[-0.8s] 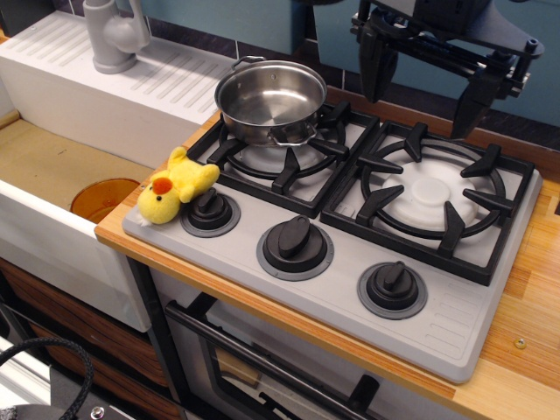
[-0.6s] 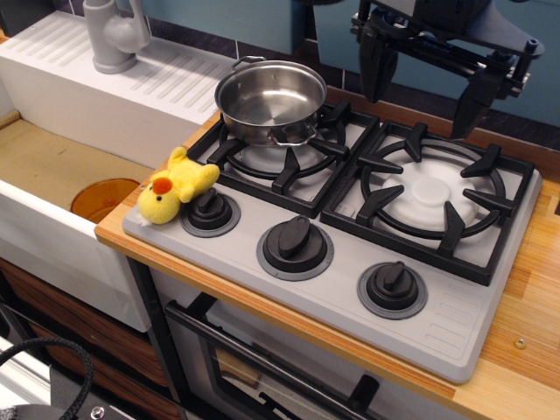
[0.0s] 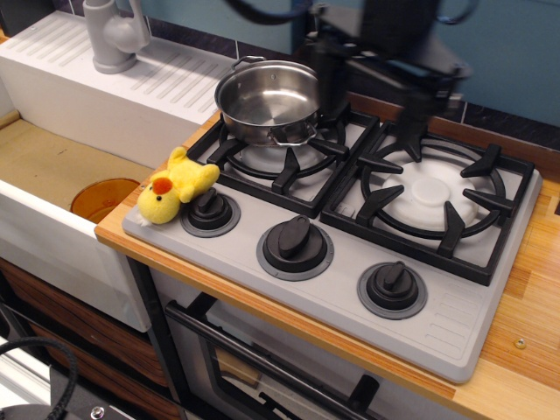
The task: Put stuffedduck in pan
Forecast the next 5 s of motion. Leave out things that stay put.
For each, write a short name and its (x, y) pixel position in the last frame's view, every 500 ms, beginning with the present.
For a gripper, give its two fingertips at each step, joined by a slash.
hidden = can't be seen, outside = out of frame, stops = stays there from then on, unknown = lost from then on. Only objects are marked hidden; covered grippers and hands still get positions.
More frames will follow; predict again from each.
yellow stuffed duck: (176, 186) (176, 186) (176, 186) (176, 186) (176, 187) (176, 187) (172, 188) (162, 186) (186, 106) (246, 46) (274, 37)
black robot gripper: (329, 114)/(408, 152) (273, 128)/(336, 163) (216, 133)/(270, 169) (174, 129)/(223, 169) (153, 142)/(200, 181) (142, 162)/(184, 197) (158, 179)/(184, 204) (156, 177)/(174, 196) (183, 98)/(200, 118) (245, 38)/(260, 58) (272, 29)/(287, 48)

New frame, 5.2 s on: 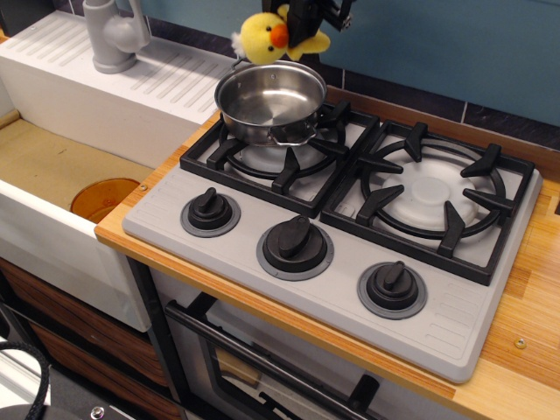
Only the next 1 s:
yellow stuffed duck: (281, 36) (311, 120) (367, 193)
black robot gripper: (277, 28)/(293, 47) (265, 45)/(308, 79) (263, 34)/(316, 75)

